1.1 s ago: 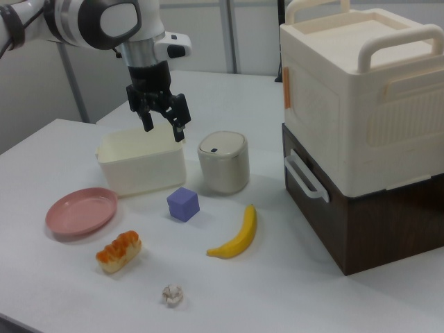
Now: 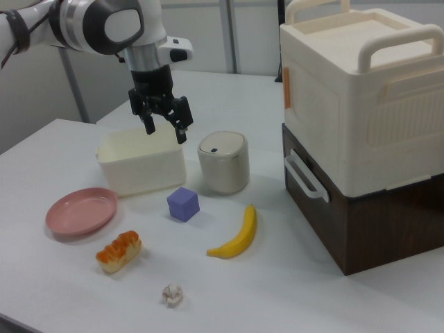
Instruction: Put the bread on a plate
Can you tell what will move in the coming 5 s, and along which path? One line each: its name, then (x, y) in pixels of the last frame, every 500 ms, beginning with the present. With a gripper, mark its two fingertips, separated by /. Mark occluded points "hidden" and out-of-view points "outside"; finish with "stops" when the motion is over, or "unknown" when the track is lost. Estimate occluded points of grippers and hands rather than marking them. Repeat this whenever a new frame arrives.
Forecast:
orange-topped bread loaf: (119, 252) (119, 252) (119, 252) (119, 252) (119, 252) (119, 252) (119, 252) (119, 252) (121, 253) (125, 245) (134, 209)
gripper: (182, 142)/(154, 134) (182, 142)/(153, 135) (178, 141)/(148, 134) (176, 147)/(147, 140) (166, 170)/(137, 161) (149, 214)/(120, 204) (139, 214)/(115, 207) (135, 235)/(109, 231) (132, 247)/(106, 246) (128, 249)/(120, 249) (136, 209)/(131, 210)

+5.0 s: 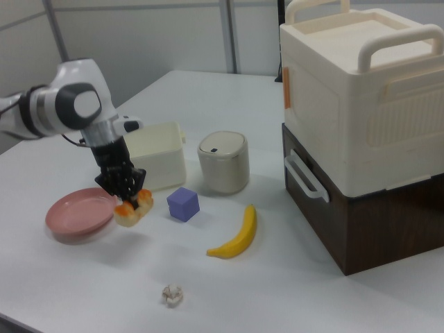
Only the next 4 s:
orange-topped bread loaf: (134, 208) (102, 199) (87, 201) (84, 210) (88, 213) stops
gripper: (135, 209)/(131, 209) (103, 201)/(100, 201) (74, 195)/(72, 195) (81, 205)/(71, 205) (95, 199)/(68, 208) (136, 194)/(103, 206) (165, 160)/(135, 158) (187, 131)/(161, 123) (173, 134)/(147, 126)

